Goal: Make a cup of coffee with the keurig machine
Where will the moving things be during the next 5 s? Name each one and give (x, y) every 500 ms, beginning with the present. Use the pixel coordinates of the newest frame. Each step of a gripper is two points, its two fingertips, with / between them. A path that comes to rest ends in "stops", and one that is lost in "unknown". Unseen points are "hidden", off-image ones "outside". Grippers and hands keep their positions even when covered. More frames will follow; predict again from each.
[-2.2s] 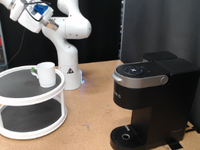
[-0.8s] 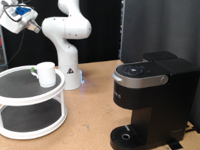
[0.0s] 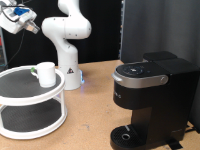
white mug with green-marked handle: (45, 74) (45, 74) (45, 74) (45, 74) (45, 74) (45, 74) (45, 74) (45, 74) (45, 74) (46, 72) (46, 66)
gripper: (38, 32)/(38, 32) (37, 33)/(37, 33) (35, 42)/(35, 42) (33, 48)/(33, 48) (33, 55)/(33, 55) (32, 61)/(34, 59) (29, 67)/(37, 61) (33, 73)/(41, 66) (34, 74)/(42, 67) (34, 74)/(41, 69) (37, 72)/(38, 71)

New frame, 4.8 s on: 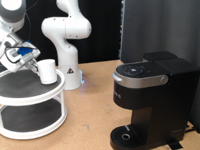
white mug with green-marked handle: (46, 72) (45, 59) (44, 52) (54, 56) (63, 60) (75, 64) (83, 66) (85, 68) (86, 78) (86, 88) (88, 97)
gripper: (37, 72)/(39, 71) (38, 69)/(38, 68) (35, 56)/(36, 55) (35, 53)/(36, 52) (41, 56)/(42, 55) (54, 60)/(55, 60) (68, 63)/(69, 63) (74, 65)/(75, 64) (75, 65)/(76, 64) (75, 73)/(75, 73) (77, 87)/(77, 86)

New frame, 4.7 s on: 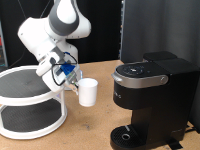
white mug with green-marked handle: (87, 92) (89, 101) (92, 110) (96, 113) (102, 115) (109, 118) (114, 119) (119, 122) (122, 125) (124, 127) (125, 127)
gripper: (75, 79)/(75, 78) (78, 92)/(78, 91) (81, 101)/(81, 100) (83, 108)/(84, 107) (87, 110)/(88, 109) (93, 111)/(93, 110) (100, 116)/(100, 114) (105, 116)/(106, 115) (110, 119)/(110, 118) (112, 122)/(113, 121) (114, 124)/(115, 122)

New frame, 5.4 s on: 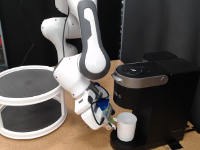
gripper: (113, 126)/(115, 121) (110, 124)/(113, 111) (104, 111)/(106, 97) (100, 105)/(103, 92) (95, 92)/(97, 80) (95, 76)/(96, 65) (95, 70)/(94, 58) (97, 53)/(98, 42) (98, 50)/(98, 40) (108, 45)/(105, 36) (116, 44)/(110, 35)

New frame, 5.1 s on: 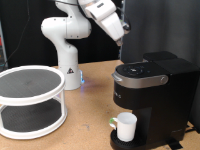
gripper: (115, 45)/(109, 37) (122, 41)/(114, 33) (131, 37)/(124, 30) (138, 41)/(130, 33) (140, 49)/(130, 40) (144, 51)/(134, 41) (144, 57)/(132, 47) (138, 59)/(135, 56) (136, 66)/(135, 66) (136, 69)/(136, 69) (134, 70)/(134, 70)

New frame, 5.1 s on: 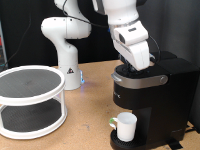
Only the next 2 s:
gripper: (134, 70)/(134, 70) (132, 70)/(132, 70) (130, 69)/(130, 69) stops

